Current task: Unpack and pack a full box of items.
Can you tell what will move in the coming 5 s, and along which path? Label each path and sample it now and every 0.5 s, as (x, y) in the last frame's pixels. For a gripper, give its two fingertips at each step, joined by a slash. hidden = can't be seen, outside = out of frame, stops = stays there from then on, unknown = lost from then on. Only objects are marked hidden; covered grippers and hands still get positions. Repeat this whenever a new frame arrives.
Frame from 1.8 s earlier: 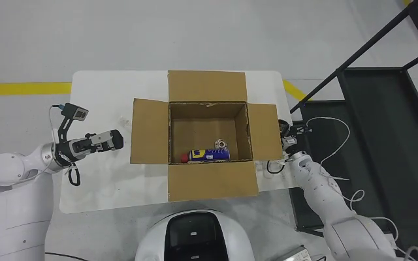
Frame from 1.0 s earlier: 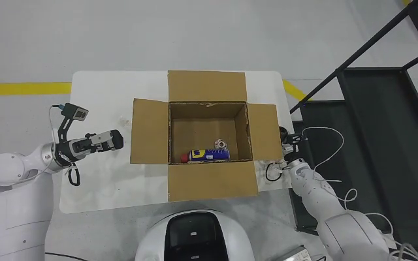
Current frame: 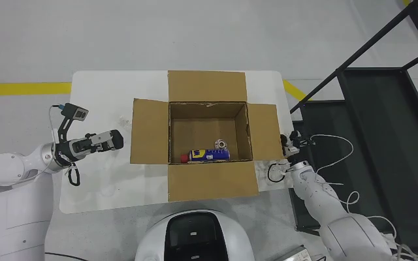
robot's right gripper: (267, 137)/(292, 131) (284, 123)/(309, 115) (249, 143)/(272, 115) (248, 144)/(271, 115) (248, 144)/(271, 115) (248, 144)/(271, 115) (256, 140)/(281, 109) (239, 143)/(262, 107) (233, 143)/(254, 109) (217, 140)/(238, 109) (210, 144)/(232, 121)

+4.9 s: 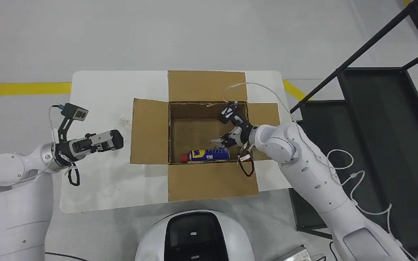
silver metal bearing: (221, 144) (221, 144) (221, 144) (221, 144) (221, 144) (221, 144) (220, 144) (218, 144) (217, 144) (215, 140) (212, 135)
robot's right gripper: (210, 144)/(232, 121) (210, 144)/(232, 121) (200, 140)/(228, 130) (200, 141)/(228, 135) (197, 145)/(226, 139) (203, 142)/(225, 140) (208, 143)/(226, 142) (210, 144)/(224, 144) (216, 144)/(219, 144) (212, 138)/(215, 138) (208, 134)/(211, 134)

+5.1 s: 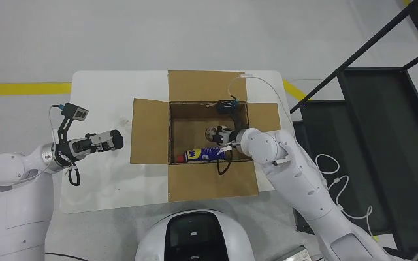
silver metal bearing: (212, 134) (211, 133) (211, 133) (211, 133) (215, 134) (250, 141) (282, 156) (296, 168) (287, 168) (284, 163) (283, 162)
robot's right gripper: (208, 134)/(212, 133) (208, 133)/(211, 132) (208, 133)/(211, 132) (208, 133)/(211, 132) (208, 135)/(211, 134) (247, 141)/(250, 140) (282, 154)/(286, 154) (292, 167)/(296, 167) (284, 164)/(287, 165) (281, 158)/(284, 159) (276, 154)/(290, 160)

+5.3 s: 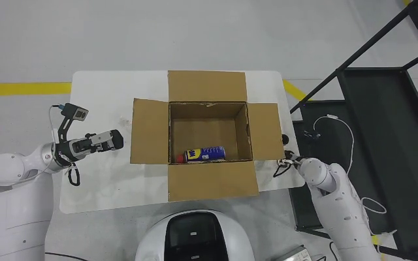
robot's right gripper: (273, 149)/(299, 160) (276, 129)/(309, 137) (220, 135)/(251, 113) (207, 146)/(233, 120) (207, 144)/(221, 110) (206, 154)/(213, 122) (202, 159)/(211, 129) (201, 159)/(211, 131) (200, 157)/(209, 129) (198, 148)/(205, 125) (202, 133)/(202, 131)

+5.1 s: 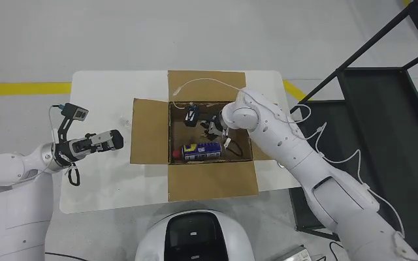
blue WD-40 spray can: (199, 152) (199, 153) (199, 155) (199, 156) (199, 156) (199, 156) (199, 156) (199, 156) (200, 153) (204, 143) (205, 143)
robot's right gripper: (202, 139)/(204, 130) (203, 156)/(211, 123) (203, 156)/(211, 123) (203, 156)/(211, 123) (203, 150)/(212, 117) (201, 151)/(207, 121) (200, 159)/(203, 130) (198, 165)/(200, 135) (201, 162)/(203, 136) (206, 149)/(207, 137) (205, 154)/(207, 134)

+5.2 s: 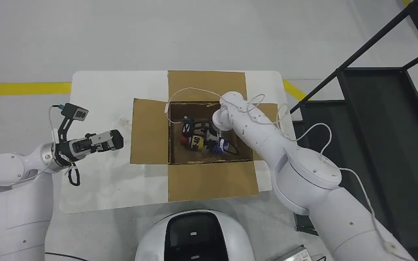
blue WD-40 spray can: (206, 144) (207, 144) (203, 136) (208, 138) (210, 136) (210, 136) (208, 136) (206, 136) (224, 138) (242, 140) (261, 142)
robot's right gripper: (203, 156)/(206, 132) (204, 151)/(206, 139) (200, 144)/(201, 132) (206, 148)/(204, 134) (208, 148)/(207, 132) (208, 148)/(207, 132) (208, 148)/(207, 132) (204, 149)/(202, 132) (224, 137)/(225, 117) (252, 157)/(256, 137) (252, 158)/(256, 137)

